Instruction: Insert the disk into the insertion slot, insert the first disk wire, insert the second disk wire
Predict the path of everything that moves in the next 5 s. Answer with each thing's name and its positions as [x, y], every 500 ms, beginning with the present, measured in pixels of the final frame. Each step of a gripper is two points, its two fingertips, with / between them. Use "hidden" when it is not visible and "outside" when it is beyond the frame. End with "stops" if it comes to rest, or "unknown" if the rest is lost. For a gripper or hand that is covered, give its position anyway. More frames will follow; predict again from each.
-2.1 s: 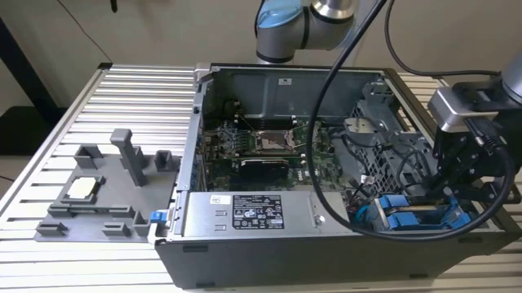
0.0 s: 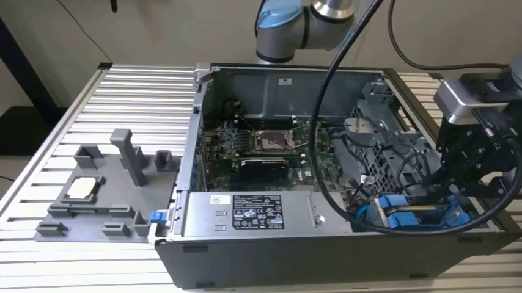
gripper: [439, 180]/[445, 191] [447, 171]/[454, 181] [455, 161]/[462, 172] [456, 161]/[463, 172] [450, 154]/[457, 164] [441, 143]/[447, 152] [435, 135]/[440, 144] [426, 134]/[432, 143] [415, 134]/[420, 143] [403, 135]/[407, 144] [398, 135]/[403, 144]

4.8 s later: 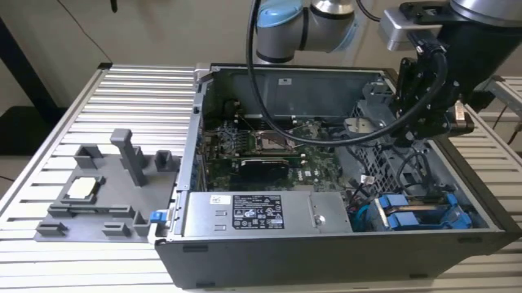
gripper: [398, 135]/[403, 144] [398, 135]/[402, 144] [396, 135]/[401, 144] [393, 135]/[399, 144] [392, 134]/[398, 143] [392, 135]/[398, 145] [392, 138]/[398, 148] [388, 139]/[394, 149] [387, 140]/[392, 149] stops

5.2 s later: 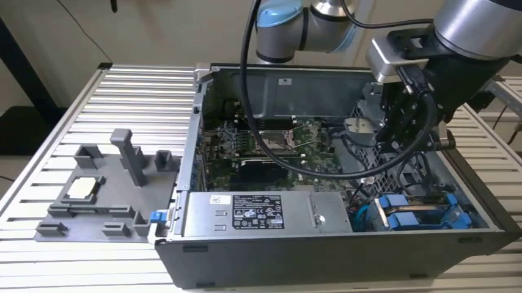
black disk cable: [354, 152] [356, 152] [357, 152] [357, 153] [361, 154] [364, 156] [369, 157] [375, 159] [380, 160] [384, 161] [387, 162]
gripper: [384, 140]/[388, 149] [384, 141]/[388, 148] [385, 143]/[387, 146] [386, 143]/[387, 146] [390, 147]/[392, 150] [395, 154]/[397, 157] [402, 162]/[404, 165] [412, 169]/[414, 173] [415, 172]/[417, 176] [418, 177]/[420, 180] [422, 183]/[424, 187]

